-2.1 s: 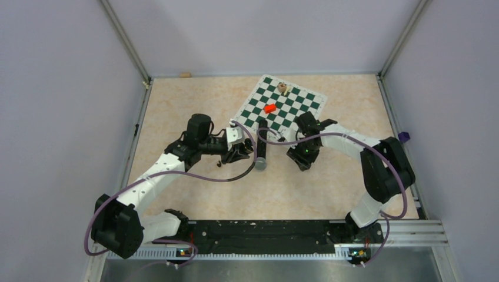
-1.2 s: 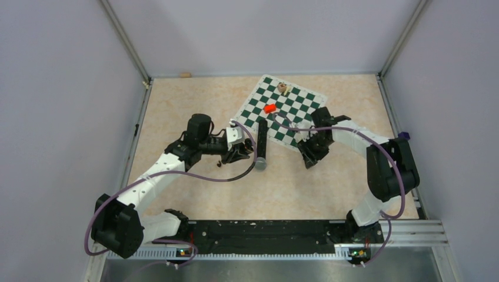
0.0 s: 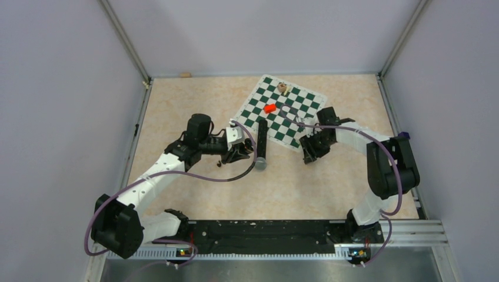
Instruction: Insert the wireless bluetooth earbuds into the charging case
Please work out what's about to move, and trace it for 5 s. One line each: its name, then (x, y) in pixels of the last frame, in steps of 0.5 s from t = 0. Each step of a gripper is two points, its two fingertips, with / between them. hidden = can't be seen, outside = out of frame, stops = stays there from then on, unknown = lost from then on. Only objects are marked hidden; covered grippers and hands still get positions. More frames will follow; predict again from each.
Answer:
robot's left gripper: (249, 150)/(250, 156) (249, 150)/(250, 156) (249, 150)/(250, 156) (252, 153)/(253, 159) (254, 160)/(253, 166) (252, 159)/(252, 164) stops
robot's right gripper: (306, 162)/(312, 158) (306, 162)/(310, 159) (307, 161)/(308, 160) (304, 137)/(305, 135) (277, 136)/(278, 134) (259, 145)/(260, 142) (256, 147)/(256, 144) (252, 148)/(253, 145) stops

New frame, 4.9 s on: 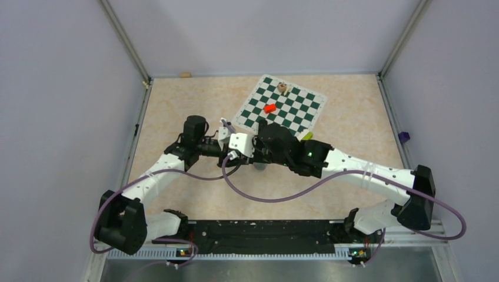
robot's left gripper: (249, 157)/(249, 162) (249, 161)/(248, 167) (248, 166)/(246, 172) (248, 166)/(246, 172) (248, 166)/(246, 172) (247, 167)/(246, 174) (247, 168)/(246, 174) (247, 167)/(245, 173) (247, 167)/(245, 173) (247, 165)/(246, 171) (250, 163)/(249, 169)
robot's right gripper: (251, 148)/(251, 145) (249, 149)/(250, 146) (246, 154)/(247, 152) (247, 154)/(247, 151) (249, 156)/(249, 154) (248, 158)/(248, 156) (248, 159)/(248, 157) (248, 160)/(248, 158) (247, 160)/(247, 159) (248, 159)/(248, 157) (256, 150)/(257, 149)

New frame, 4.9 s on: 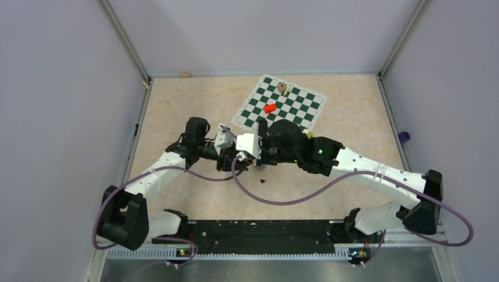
black charging case: (243, 159) (245, 152) (233, 145) stops
black earbud: (263, 181) (288, 219) hidden hidden hidden hidden hidden hidden hidden hidden hidden
robot's left gripper: (250, 163)/(249, 168) (246, 158)/(246, 164) (233, 149)/(233, 155) stops
robot's right gripper: (254, 152)/(254, 151) (283, 172)/(283, 162) (295, 206)/(285, 193) (285, 218)/(276, 209) (286, 218)/(279, 212) (288, 222)/(285, 220) (283, 203)/(282, 202) (288, 205)/(282, 199) (289, 208)/(283, 203) (291, 216)/(286, 213) (286, 215)/(283, 213)

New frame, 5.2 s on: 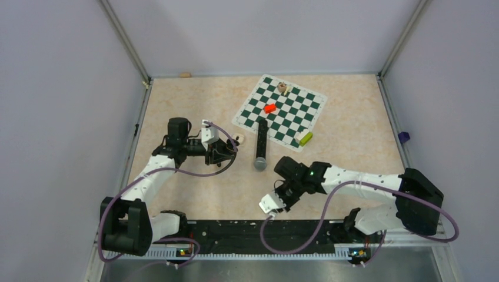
black charging case: (231, 146) (232, 146) (233, 148) (242, 155) (247, 160) (248, 164) (247, 166) stops
black earbud: hidden hidden (264, 185) (259, 176) (254, 172) (253, 171) (251, 171) hidden hidden hidden hidden
robot's left gripper: (234, 151)/(235, 156) (235, 151)/(235, 157) (236, 153)/(236, 159) (246, 160)/(246, 166) (247, 163)/(247, 170) (248, 167)/(247, 174) (249, 171)/(248, 177) stops
robot's right gripper: (278, 205)/(276, 202) (280, 198)/(278, 195) (268, 187)/(267, 185) (261, 173)/(260, 171) (254, 170)/(254, 168) (253, 170)/(252, 169) (250, 168)/(250, 167) (249, 172)/(249, 170) (250, 173)/(249, 171) (250, 173)/(250, 171) (250, 177)/(249, 175)

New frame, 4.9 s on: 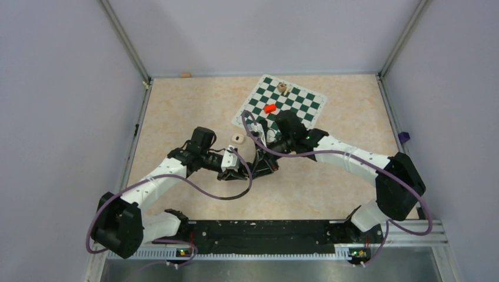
black charging case: (246, 169) (246, 170) (246, 170) (246, 167) (246, 162) (246, 162) (246, 163) (230, 156) (223, 156) stops
robot's left gripper: (249, 172)/(247, 179) (248, 173)/(247, 180) (248, 175)/(246, 181) (249, 172)/(248, 179) (251, 168)/(249, 174) (252, 168)/(251, 174) (253, 168)/(251, 175) (227, 146)/(228, 153) (227, 157)/(227, 164) stops
robot's right gripper: (249, 177)/(249, 175) (249, 177)/(249, 175) (248, 178)/(248, 176) (248, 174)/(248, 172) (243, 163)/(243, 161) (245, 162)/(245, 160) (247, 159)/(246, 143) (255, 144)/(259, 120) (233, 157)/(233, 136) (222, 161)/(225, 141) (224, 144)/(228, 128)

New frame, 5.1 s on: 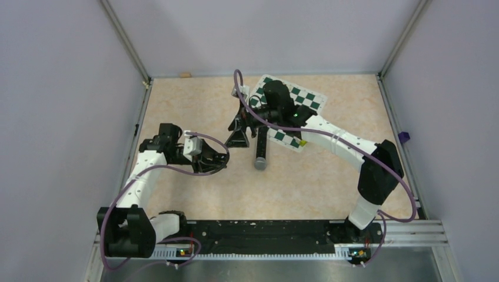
robot's right gripper: (224, 146)/(228, 130) (220, 157)/(222, 137) (219, 157)/(223, 137) (221, 147)/(226, 128) (222, 143)/(228, 124) (227, 122)/(237, 108) (222, 151)/(231, 142) (218, 165)/(226, 155) (215, 167)/(221, 160) stops

